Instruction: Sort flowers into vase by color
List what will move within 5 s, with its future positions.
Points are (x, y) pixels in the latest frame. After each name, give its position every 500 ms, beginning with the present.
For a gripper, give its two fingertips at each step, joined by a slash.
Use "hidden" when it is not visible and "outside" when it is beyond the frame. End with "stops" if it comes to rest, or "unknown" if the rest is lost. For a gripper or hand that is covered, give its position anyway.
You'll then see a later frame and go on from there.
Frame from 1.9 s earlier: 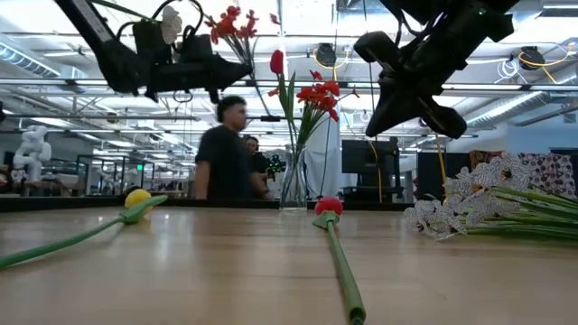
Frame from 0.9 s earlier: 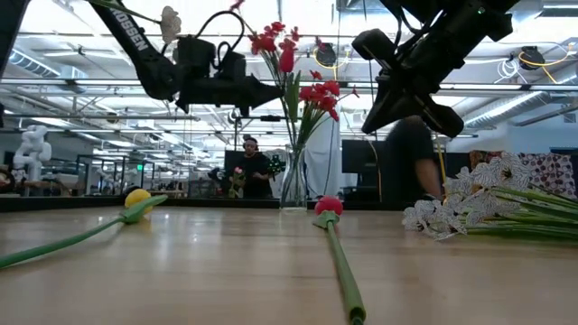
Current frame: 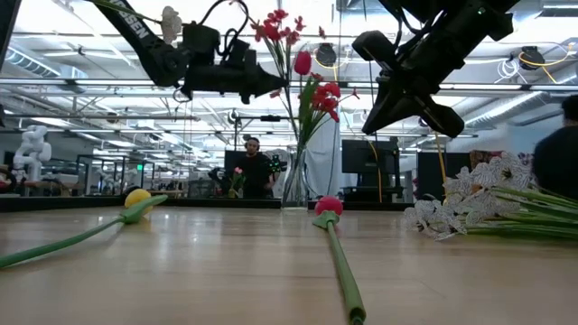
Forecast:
red blossom bunch: (282, 56) (285, 70) (284, 83) (282, 96) (281, 108) stops
robot's left gripper: (287, 81)/(287, 81) (289, 99)/(289, 99) (295, 122)/(296, 122) (293, 135)/(294, 133) (285, 127)/(287, 124) (268, 148)/(270, 144) (230, 145)/(233, 142) (204, 126)/(206, 123) (189, 90)/(191, 82) stops
robot's right gripper: (364, 132)/(364, 132) (364, 133)/(364, 133) (363, 132)/(363, 132) (364, 132)/(364, 132) (364, 133)/(364, 133) (364, 133)/(364, 133) (364, 133)/(364, 133) (373, 142)/(373, 142) (460, 178)/(461, 178) (498, 222)/(513, 221) (498, 228)/(499, 227)

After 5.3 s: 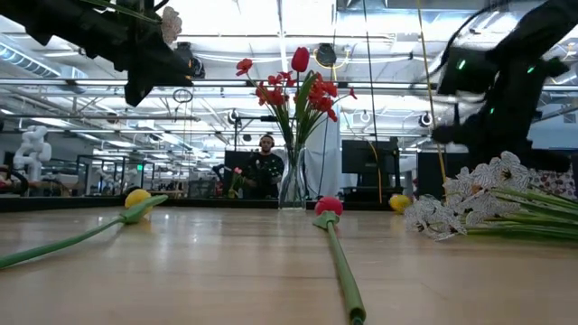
yellow flower: (435, 201) (390, 54) hidden hidden hidden hidden hidden hidden hidden hidden hidden
robot's left gripper: (192, 82)/(193, 73) (199, 54)/(198, 43) (202, 4)/outside outside outside outside outside outside outside outside outside
robot's right gripper: (481, 206)/(481, 206) (409, 67)/(409, 67) outside outside outside outside outside outside outside outside outside

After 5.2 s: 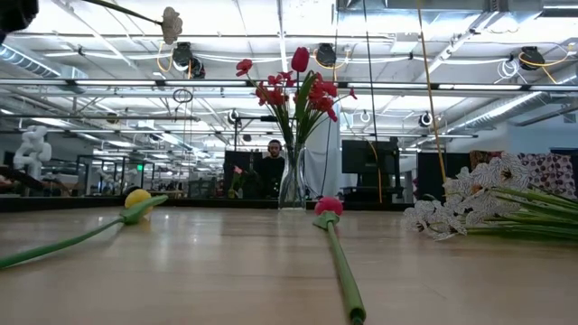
white flower sprig: (152, 20) (152, 20) (152, 20) (152, 20) (152, 20) (146, 13) (155, 9) (167, 5) (166, 6) stops
robot's right gripper: outside outside outside outside outside outside/(364, 6) (346, 7)/(356, 15) (385, 40)/(395, 48) outside outside outside

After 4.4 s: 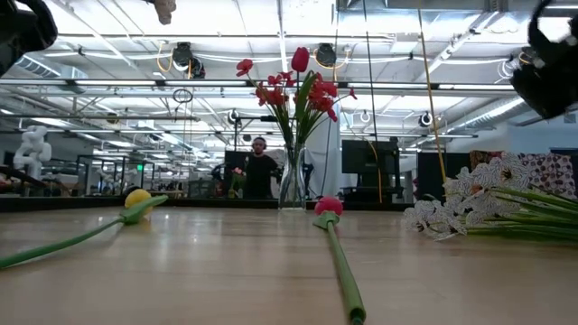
pink tulip: (340, 253) (340, 253) (340, 253) (315, 249) (283, 245) (267, 243) stops
white flower bunch: (502, 204) (500, 206) (500, 201) (461, 167) (409, 123) (398, 75) (421, 31) hidden hidden (262, 24) (256, 25)
robot's left gripper: outside outside (18, 97)/(9, 86) (86, 95)/(79, 89) (127, 104)/(121, 100) (178, 105)/(175, 99) (222, 44)/(220, 35) (238, 9)/outside outside outside outside
robot's right gripper: outside outside outside outside (493, 165)/(493, 165) (484, 85)/(484, 85) (421, 25)/(421, 25) outside outside outside outside

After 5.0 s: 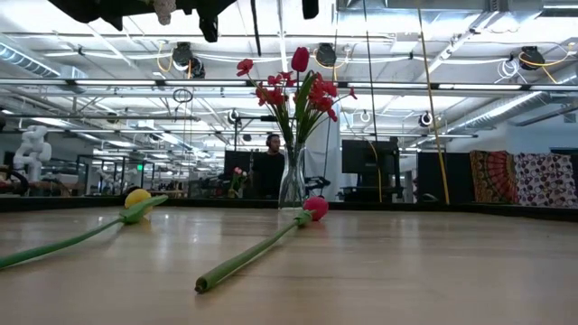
robot's right gripper: outside outside outside outside outside/(295, 2) (352, 36)/(356, 41) (365, 22)/(365, 22) (362, 55)/(362, 55) (355, 67)/(355, 67) (352, 69)/(352, 69) (350, 71)/(351, 71)

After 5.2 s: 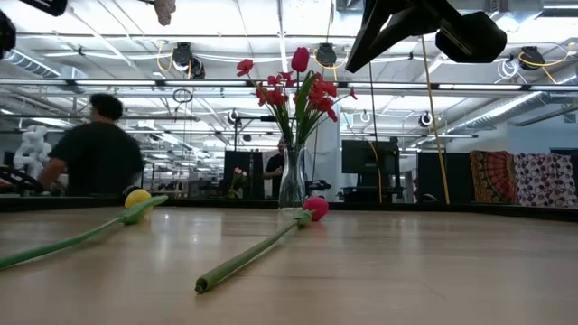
white flower sprig: (163, 8) (169, 6) (170, 6) (159, 10) (133, 17) (106, 24) (96, 28) (97, 29) (98, 28) (100, 26) (101, 24)
robot's right gripper: (350, 70)/(350, 70) (349, 69)/(349, 69) (347, 68)/(347, 68) (347, 68)/(347, 68) (347, 68)/(347, 68) (346, 67)/(346, 67) (342, 70)/(342, 70) (337, 77)/(337, 77) (337, 77)/(337, 77) (303, 86)/(303, 86) (303, 149)/(303, 149)

